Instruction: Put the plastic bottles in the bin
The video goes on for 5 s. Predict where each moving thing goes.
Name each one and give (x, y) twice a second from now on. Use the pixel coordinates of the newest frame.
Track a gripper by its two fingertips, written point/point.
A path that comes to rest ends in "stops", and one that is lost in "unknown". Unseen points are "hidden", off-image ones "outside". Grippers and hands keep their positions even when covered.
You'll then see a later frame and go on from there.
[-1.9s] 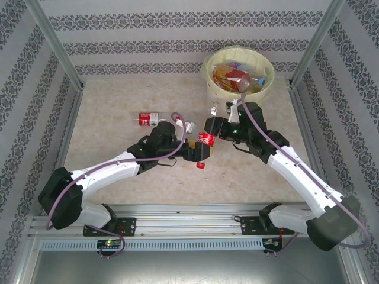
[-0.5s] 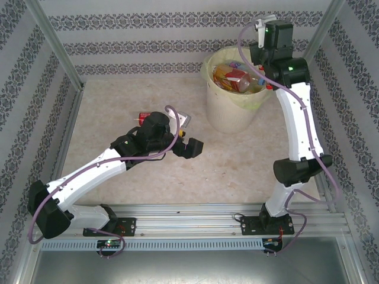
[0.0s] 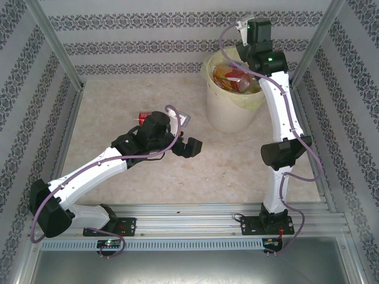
clear water bottle with red and white label: (156, 119) (156, 119) (156, 119) (156, 119) (156, 120) (156, 120) (157, 125) (166, 128) (188, 134) (204, 140) (211, 141)
robot's left gripper: (183, 133)/(201, 143) (177, 131)/(195, 140) (156, 124)/(176, 133) (150, 114)/(166, 126) (154, 108)/(165, 123) (153, 112)/(164, 126) (152, 126)/(162, 136) (158, 130)/(166, 135) (186, 137)/(194, 141) (200, 144)/(208, 149) (205, 144)/(215, 152)
robot's right gripper: (246, 46)/(261, 40) (237, 55)/(255, 46) (230, 60)/(250, 51) (216, 86)/(239, 81) (215, 122)/(233, 121) (215, 137)/(231, 137) (214, 139)/(229, 140) (212, 141)/(226, 144) (206, 133)/(218, 141) (203, 134)/(215, 142) (204, 132)/(213, 137)

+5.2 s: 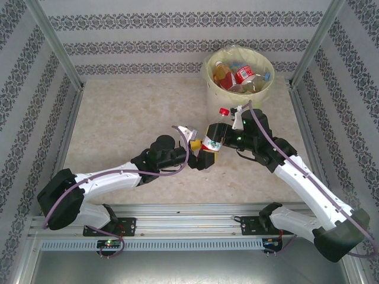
clear water bottle with red and white label: (213, 139) (240, 104) (250, 72) (240, 59) (233, 57) (235, 60) (240, 64) (244, 67) (245, 69) (242, 71) (242, 68)
robot's left gripper: (204, 143)/(217, 153) (196, 135)/(211, 149) (193, 137)/(208, 151) (192, 137)/(206, 151) (187, 139)/(202, 154) stops
robot's right gripper: (207, 131)/(216, 134) (241, 97)/(252, 100) (252, 58)/(260, 64) (247, 45)/(253, 54) (234, 44)/(242, 54) (238, 44)/(248, 57) (243, 52)/(256, 68) (247, 54)/(262, 68) (245, 57)/(259, 68) (238, 61)/(252, 72) (239, 57)/(250, 64)

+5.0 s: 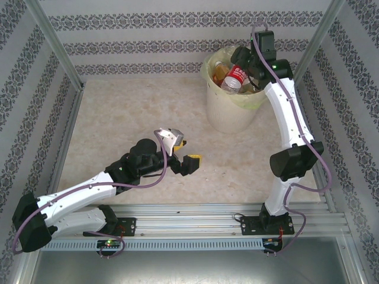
robot's left gripper: (187, 142)/(201, 156) (185, 141)/(200, 155) (189, 139)/(205, 152) (190, 138)/(206, 151) (190, 138)/(206, 151) (189, 136)/(205, 149) (184, 127)/(201, 141) (164, 115)/(183, 126) (141, 121)/(162, 129) (118, 139)/(141, 141) (108, 137)/(129, 137)
robot's right gripper: (239, 56)/(250, 64) (239, 44)/(251, 45) (233, 59)/(245, 55) (222, 65)/(239, 56) (221, 70)/(239, 61) (222, 64)/(243, 57) (227, 60)/(251, 55) (239, 87)/(264, 84) (241, 122)/(264, 119) (244, 137)/(266, 137) (249, 133)/(270, 135)

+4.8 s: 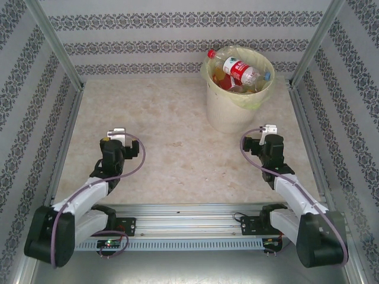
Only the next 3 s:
robot's left gripper: (111, 138)/(133, 139) (111, 136)/(132, 136) (109, 131)/(130, 131) stops
robot's right gripper: (248, 136)/(270, 138) (249, 131)/(270, 133) (249, 132)/(271, 133) (251, 132)/(272, 134) (250, 130)/(270, 133) (245, 130)/(266, 131) (245, 127)/(265, 127)

